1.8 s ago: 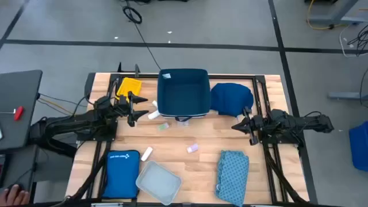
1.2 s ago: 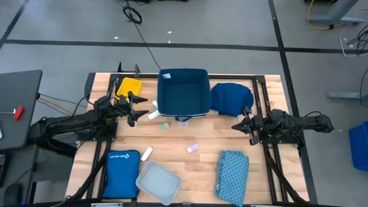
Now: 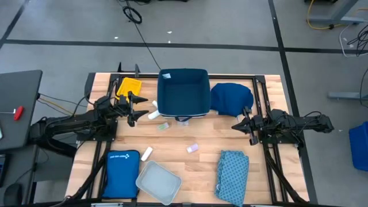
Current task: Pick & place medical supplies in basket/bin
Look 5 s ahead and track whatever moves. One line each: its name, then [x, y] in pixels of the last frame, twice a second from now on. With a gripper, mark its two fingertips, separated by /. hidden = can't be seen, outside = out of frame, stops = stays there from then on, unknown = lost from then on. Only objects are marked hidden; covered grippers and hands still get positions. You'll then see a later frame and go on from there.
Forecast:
robot's left gripper: [148, 100]/[149, 111] [151, 105]/[151, 116] [151, 106]/[152, 117] [151, 105]/[151, 115] [150, 100]/[151, 111] [150, 100]/[151, 111] [152, 109]/[151, 120] [152, 107]/[152, 118] [151, 104]/[152, 115] stops
robot's right gripper: [232, 127]/[232, 127] [232, 127]/[232, 127] [232, 127]/[232, 127] [232, 127]/[232, 127] [232, 127]/[232, 127] [232, 127]/[232, 127] [232, 127]/[232, 127] [241, 121]/[241, 121] [232, 112]/[232, 112] [230, 113]/[230, 113] [224, 118]/[226, 109]

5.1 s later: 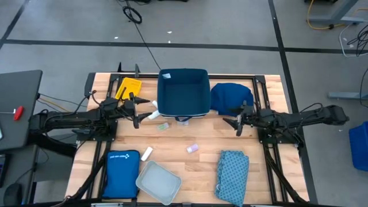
robot's left gripper: [150, 101]/[152, 113] [152, 109]/[152, 120] stops
robot's right gripper: [222, 118]/[225, 109] [204, 124]/[206, 114] [202, 129]/[204, 119] [222, 120]/[225, 110] [233, 117]/[235, 108] [232, 117]/[234, 108] [230, 114]/[232, 105] [231, 115]/[233, 107] [231, 113]/[231, 111] [231, 112]/[231, 112] [231, 103]/[232, 102]

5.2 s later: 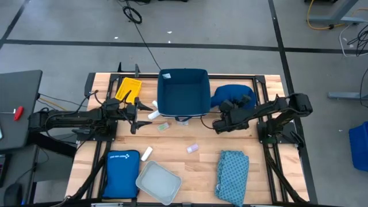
dark teal fabric bin: [183, 94] [183, 94] [183, 94] [183, 94] [182, 94] [175, 97] [168, 99] [168, 99] [168, 99] [172, 97] [178, 94]
dark blue folded cloth: [233, 99] [229, 97] [222, 92] [217, 87] [206, 91] [185, 91] [164, 91] [169, 101] [170, 105] [176, 103] [182, 99]
small clear bottle: [183, 123] [183, 123] [183, 123] [183, 123] [183, 126] [181, 141] [180, 156] [182, 171] [183, 175] stops
white gauze roll: [154, 114] [154, 114] [154, 114] [154, 114] [153, 115] [149, 115] [145, 116] stops
white gauze roll: [156, 106] [156, 106] [156, 106] [156, 106] [156, 106] hidden hidden hidden hidden hidden [148, 101]
robot's right gripper: [234, 97]/[234, 97] [233, 91]/[234, 90] [229, 82]/[229, 81] [227, 77]/[227, 77] [204, 99]/[204, 99] [177, 95]/[178, 95] [176, 76]/[176, 75] [177, 90]/[177, 90] [182, 102]/[184, 97] [194, 100]/[195, 96] [203, 88]/[204, 84]

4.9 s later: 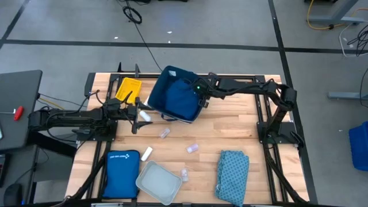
light blue patterned gown: [232, 177] [232, 177] [232, 177] [232, 177] [232, 177] [232, 177] [232, 177] [232, 178] [228, 174] [217, 146] [214, 148]
robot's right gripper: [202, 91]/[204, 87] [198, 88]/[200, 84] [194, 97]/[194, 97] [196, 101]/[199, 91] [202, 107]/[205, 96] [212, 136]/[214, 125] [225, 169]/[229, 158] [233, 180]/[237, 171] [227, 173]/[227, 173] [221, 137]/[221, 137] [216, 150]/[217, 148]

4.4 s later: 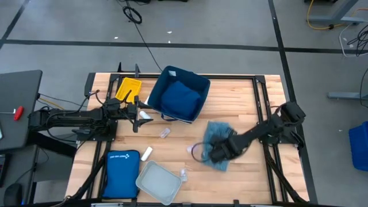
light blue patterned gown: [218, 145] [215, 148] [212, 150] [210, 151] [210, 152] [210, 153] [210, 156] [208, 155] [200, 151] [192, 140] [183, 121]
robot's right gripper: [219, 143]/[219, 143] [217, 145]/[217, 145] [219, 152]/[221, 142] [218, 139]/[221, 129] [211, 138]/[212, 128] [208, 144]/[209, 135] [207, 149]/[208, 142] [206, 146]/[206, 145] [200, 141]/[201, 139] [196, 134]/[196, 132] [188, 115]/[188, 113]

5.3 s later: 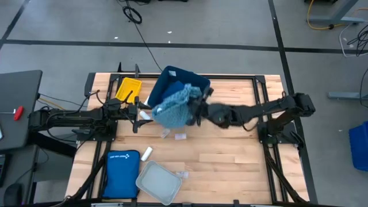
light blue patterned gown: [177, 107] [179, 102] [182, 98] [182, 101] stops
robot's right gripper: [184, 96]/[185, 94] [182, 80]/[183, 78] [186, 88]/[187, 87] [188, 99]/[188, 98] [186, 101]/[188, 97] [184, 100]/[187, 93] [184, 94]/[185, 94] [181, 93]/[183, 90] [183, 103]/[186, 93] [179, 100]/[182, 93] [174, 101]/[174, 101]

